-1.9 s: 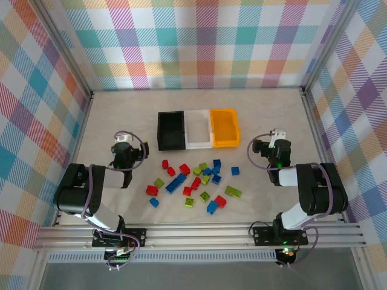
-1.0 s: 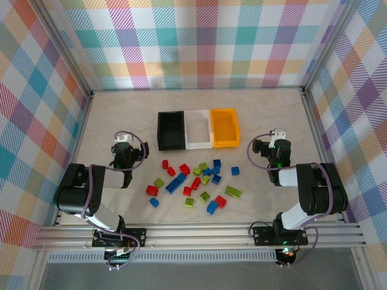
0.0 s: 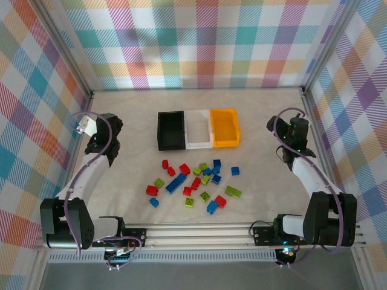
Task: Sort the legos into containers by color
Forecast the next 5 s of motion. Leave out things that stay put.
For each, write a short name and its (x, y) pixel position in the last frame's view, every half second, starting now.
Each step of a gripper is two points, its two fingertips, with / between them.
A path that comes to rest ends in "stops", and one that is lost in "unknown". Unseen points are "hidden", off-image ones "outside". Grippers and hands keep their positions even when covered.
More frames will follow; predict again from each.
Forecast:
small blue brick: (235, 171) (235, 171) (235, 171) (235, 169) (234, 166) (230, 151) (225, 133) hidden hidden hidden hidden
robot's left gripper: (96, 138)/(108, 120) (120, 135)/(135, 121) (143, 153)/(162, 143) (146, 156)/(165, 147) (147, 157)/(166, 148) (144, 161)/(164, 152) (134, 172)/(153, 163) (139, 189)/(158, 182) (142, 195)/(159, 192) (145, 191)/(154, 189) (158, 143)/(166, 140)
robot's right gripper: (274, 121)/(291, 133) (243, 130)/(261, 138) (229, 170)/(247, 171) (230, 172)/(242, 171) (232, 168)/(238, 168) (221, 125)/(228, 125) (216, 117)/(231, 118) (220, 130)/(235, 131) (220, 130)/(235, 131) (220, 129)/(235, 131) (222, 134)/(237, 135)

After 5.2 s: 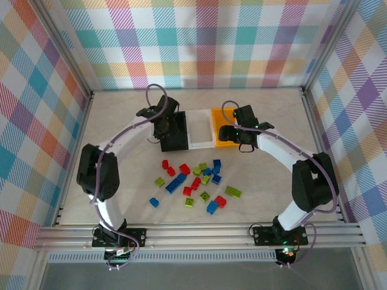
small blue brick: (217, 163) (217, 163) (217, 163) (217, 163) hidden hidden (220, 124) (221, 123) hidden hidden hidden
robot's left gripper: (163, 132)/(171, 130) (165, 123)/(178, 119) (166, 137)/(187, 131) (155, 156)/(176, 150) (153, 158)/(174, 152) (150, 159)/(171, 153) (140, 173)/(161, 165) (139, 191)/(157, 184) (144, 207)/(160, 203) (150, 203)/(159, 201) (156, 193)/(161, 192)
robot's right gripper: (222, 135)/(238, 137) (222, 141)/(239, 143) (214, 158)/(230, 158) (213, 161)/(226, 162) (214, 163)/(223, 163) (217, 142)/(223, 142) (220, 118)/(230, 119) (218, 119)/(232, 121) (220, 129)/(234, 131) stops

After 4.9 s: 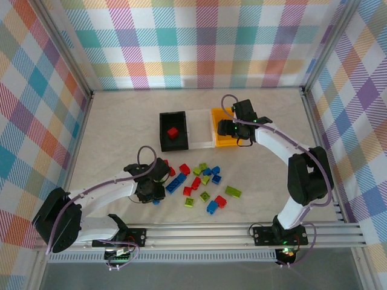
small blue brick: (155, 200) hidden hidden (221, 137) stops
long green brick: (233, 192) (233, 192) (233, 192) (233, 192) (233, 192) (233, 192) (233, 192) (233, 192) (230, 180) (198, 129) hidden
robot's left gripper: (153, 198)/(159, 197) (188, 147)/(193, 146) (216, 117)/(221, 116) (207, 122)/(224, 119) (168, 153)/(188, 149) (153, 169)/(173, 164) (150, 169)/(171, 163) (149, 170)/(169, 163) (149, 170)/(169, 163) (147, 174)/(167, 168) (146, 176)/(166, 170)
robot's right gripper: (221, 130)/(235, 132) (227, 135)/(241, 138) (231, 142)/(246, 145) (229, 143)/(244, 147) (213, 167)/(227, 166) (226, 186)/(242, 185) (226, 194)/(243, 190) (228, 192)/(237, 189) (226, 179)/(232, 177) (194, 127)/(200, 126) (192, 124)/(206, 123)

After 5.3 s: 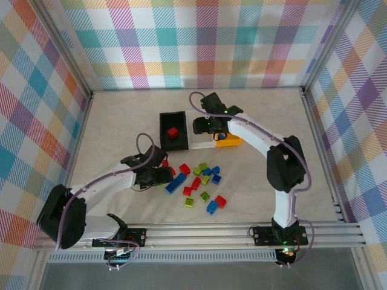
small green brick: (160, 182) hidden hidden hidden hidden (201, 140) stops
robot's left gripper: (150, 182)/(167, 177) (153, 183)/(164, 180) (162, 165)/(169, 163) (195, 124)/(200, 123) (194, 124)/(211, 120) (178, 132)/(199, 128) (146, 175)/(168, 169) stops
robot's right gripper: (197, 129)/(212, 127) (202, 134)/(217, 133) (206, 138)/(221, 137) (221, 151)/(236, 151) (222, 151)/(238, 152) (215, 156)/(231, 156) (212, 173)/(225, 171) (211, 182)/(225, 179) (214, 181)/(224, 179) (214, 175)/(222, 173) (220, 125)/(229, 125)

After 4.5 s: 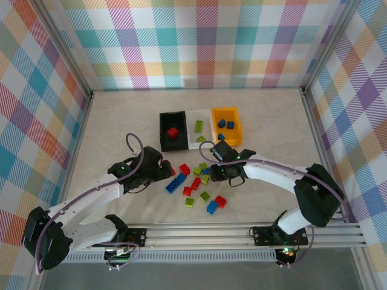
small green brick: (205, 196) (205, 196) (205, 196) (205, 196) (205, 196) hidden hidden hidden (193, 132) stops
robot's left gripper: (145, 175)/(166, 169) (145, 175)/(167, 169) (147, 176)/(169, 171) (148, 177)/(170, 173) (148, 177)/(169, 173) (148, 177)/(169, 173) (148, 177)/(169, 173) (148, 177)/(169, 173) (148, 177)/(170, 173) (157, 180)/(178, 179) (178, 194)/(194, 201)
robot's right gripper: (214, 175)/(222, 173) (220, 125)/(229, 125) (217, 124)/(232, 125) (202, 175)/(217, 170) (199, 201)/(212, 190) (200, 201)/(210, 192) (201, 198)/(207, 193) (197, 155)/(204, 152) (193, 128)/(202, 127) (195, 129)/(211, 127) (208, 146)/(224, 145)

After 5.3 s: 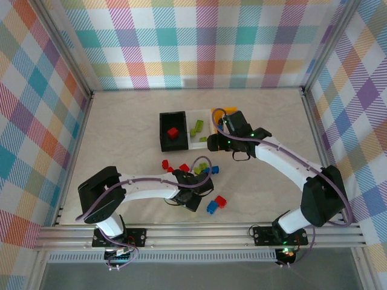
small blue brick: (215, 170) (215, 170) (215, 170) (215, 170) (215, 170) (215, 170) hidden hidden hidden hidden (232, 135)
robot's left gripper: (180, 198)/(192, 204) (183, 197)/(188, 201) (185, 145)/(191, 145) (199, 123)/(205, 123) (196, 123)/(212, 122) (176, 140)/(197, 137) (162, 159)/(183, 156) (158, 160)/(180, 157) (157, 163)/(179, 159) (158, 165)/(180, 162) (159, 167)/(181, 165)
robot's right gripper: (211, 143)/(227, 142) (212, 142)/(228, 142) (215, 150)/(231, 149) (217, 153)/(234, 153) (217, 156)/(233, 156) (208, 180)/(224, 176) (213, 177)/(226, 175) (212, 170)/(221, 168) (219, 158)/(225, 157) (224, 123)/(231, 124) (219, 126)/(235, 128)

